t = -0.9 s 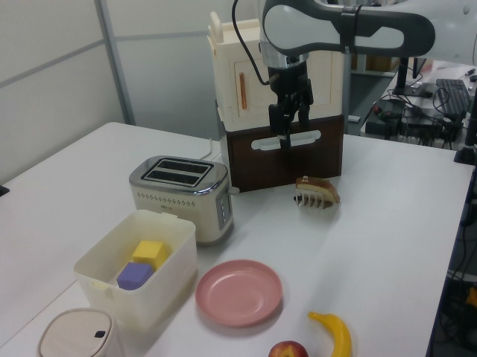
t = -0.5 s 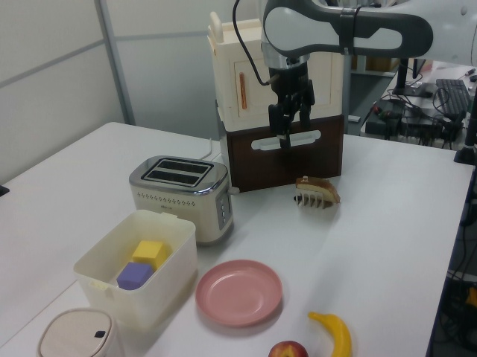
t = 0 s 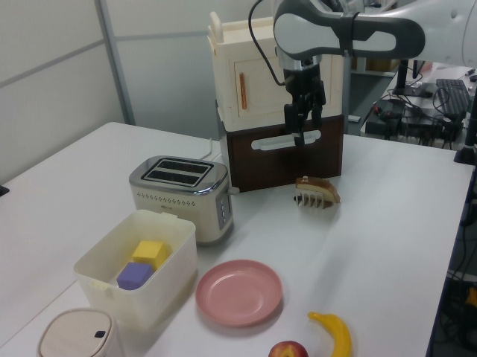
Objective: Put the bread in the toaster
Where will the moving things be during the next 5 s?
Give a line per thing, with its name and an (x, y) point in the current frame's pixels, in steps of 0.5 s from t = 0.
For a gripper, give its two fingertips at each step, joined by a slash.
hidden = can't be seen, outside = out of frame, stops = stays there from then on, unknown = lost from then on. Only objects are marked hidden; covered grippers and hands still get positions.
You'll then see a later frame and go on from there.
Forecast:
slice of bread: (317, 192) (317, 192) (317, 192) (319, 188) (316, 177) (286, 150) (237, 123) (198, 135) (182, 153) (177, 153) (177, 154)
gripper: (317, 127)/(300, 144) (320, 144)/(305, 164) (325, 161)/(314, 183) (325, 171)/(318, 185) (325, 168)/(324, 171) (304, 137)/(302, 139) (253, 114)/(252, 117) (213, 123)/(210, 125) (198, 149)/(196, 151) (192, 149)/(190, 152) (192, 149)/(190, 152)

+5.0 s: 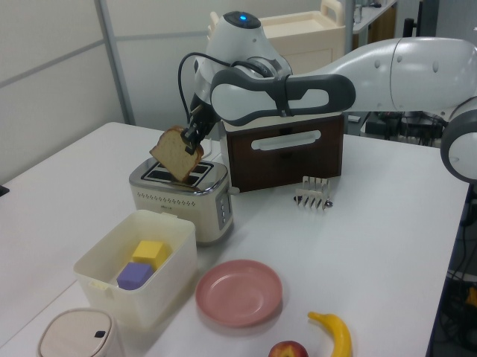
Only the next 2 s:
slice of bread: (177, 154) (187, 158) (169, 177) (174, 176) (174, 176)
gripper: (192, 150)/(189, 152) (204, 151)/(201, 154) (212, 144)/(197, 159) (219, 149)/(202, 169) (265, 147)/(249, 169)

